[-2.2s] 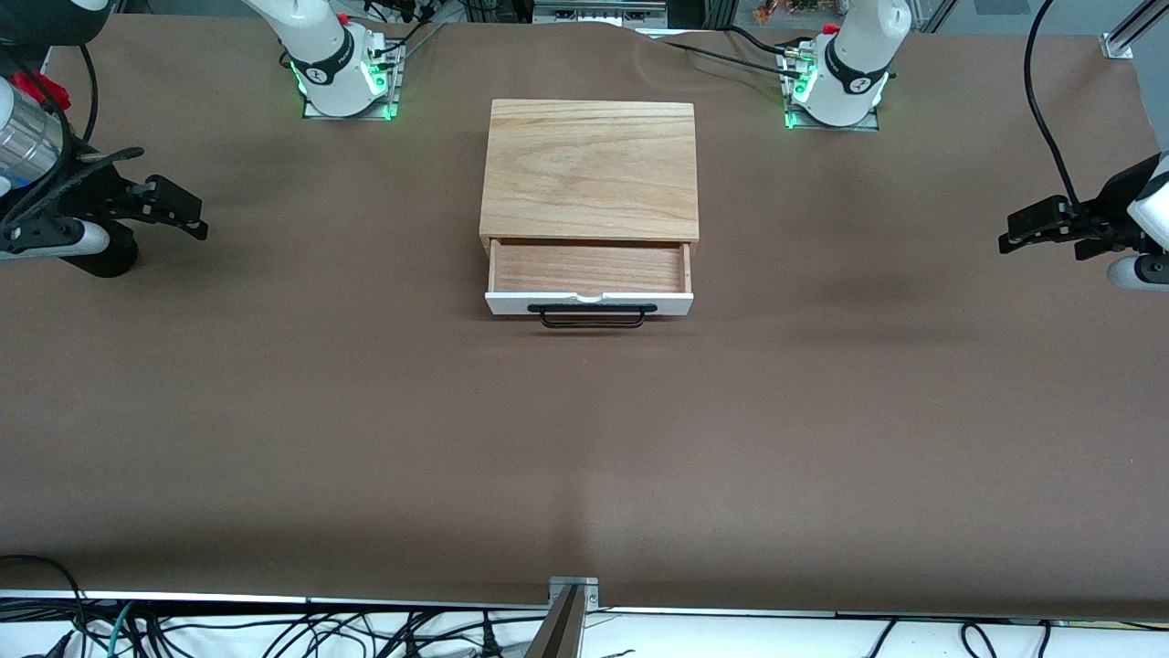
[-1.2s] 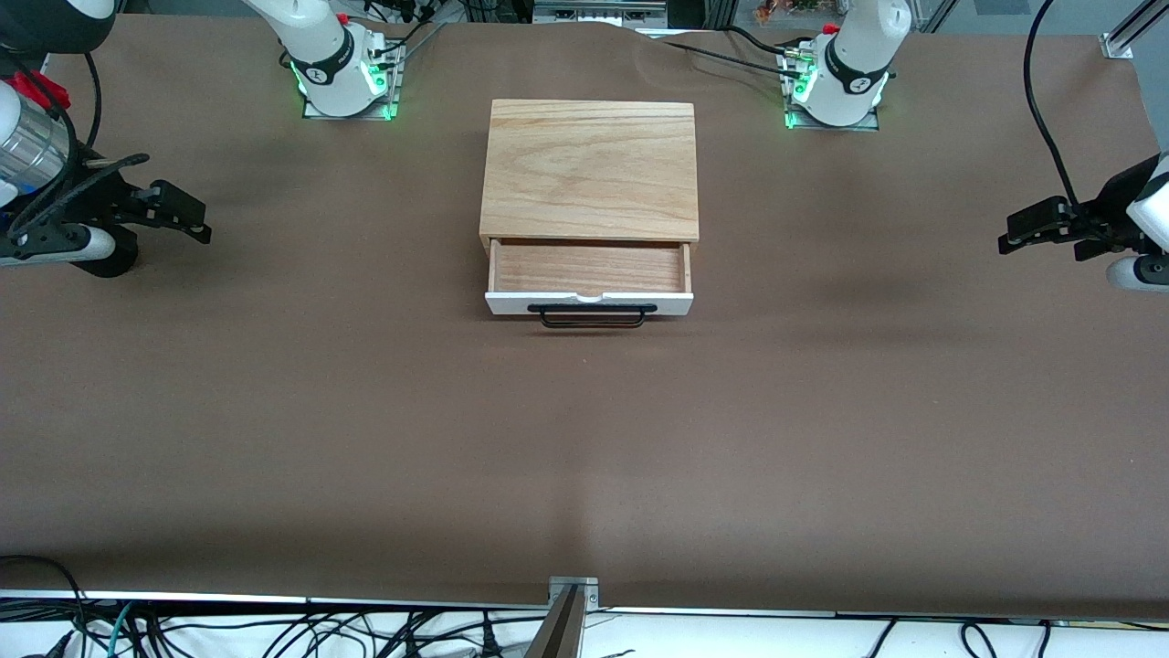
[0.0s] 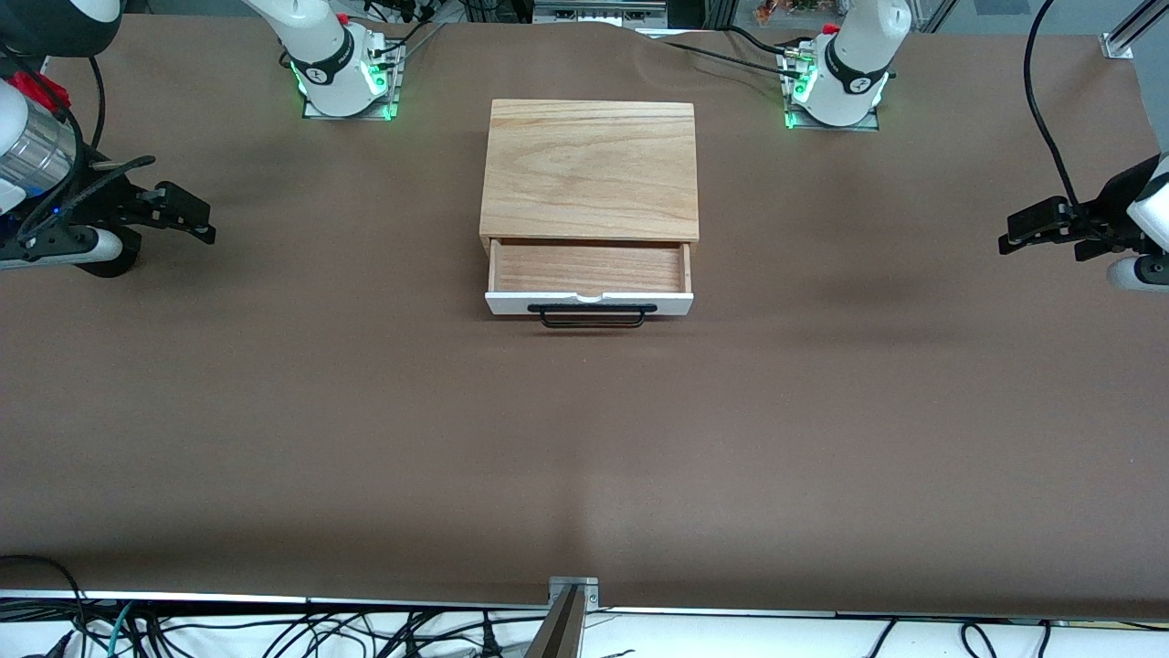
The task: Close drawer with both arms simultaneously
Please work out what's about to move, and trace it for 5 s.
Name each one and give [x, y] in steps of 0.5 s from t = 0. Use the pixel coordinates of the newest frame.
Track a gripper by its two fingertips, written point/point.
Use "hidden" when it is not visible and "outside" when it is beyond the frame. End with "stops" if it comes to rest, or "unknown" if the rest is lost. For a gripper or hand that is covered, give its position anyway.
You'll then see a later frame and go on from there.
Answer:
robot's left gripper: [1003, 247]/[1073, 253] [1004, 247]/[1075, 253] [1004, 247]/[1075, 253] [1004, 247]/[1075, 253] [1003, 248]/[1074, 253] [986, 251]/[1055, 258] [832, 286]/[884, 301] [729, 333]/[776, 348] [685, 340]/[731, 355] [651, 333]/[695, 349] [634, 309]/[678, 327]
robot's right gripper: [142, 243]/[210, 237] [143, 243]/[210, 238] [145, 244]/[212, 238] [146, 245]/[213, 239] [148, 245]/[215, 240] [167, 257]/[232, 250] [303, 305]/[358, 297] [398, 338]/[444, 336] [467, 332]/[513, 335] [489, 324]/[535, 327] [495, 316]/[541, 318]

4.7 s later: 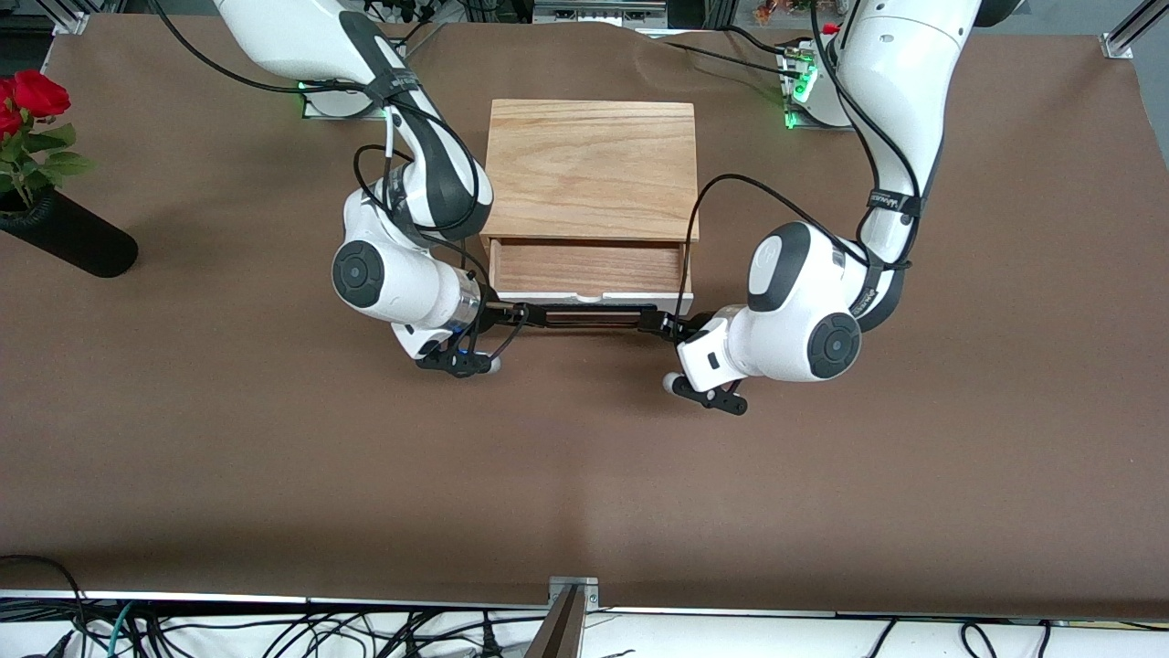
white-fronted wooden drawer: [590, 243] [590, 236] [590, 214] [590, 193] stops
robot's left gripper: [641, 325]/[685, 343] [635, 302]/[678, 320] [638, 278]/[681, 297] [636, 250]/[678, 271] [630, 240]/[672, 261] [630, 241]/[671, 262] [627, 275]/[670, 298] [761, 330]/[816, 350] [905, 336]/[971, 347] [1012, 274]/[1088, 280] [979, 243]/[1049, 243]
robot's right gripper: [493, 319]/[539, 321] [492, 307]/[538, 309] [489, 286]/[536, 287] [484, 270]/[531, 272] [477, 250]/[524, 251] [446, 284]/[494, 286] [339, 318]/[395, 321] [242, 283]/[306, 283] [169, 256]/[236, 251] [128, 242]/[199, 236] [125, 240]/[197, 234]

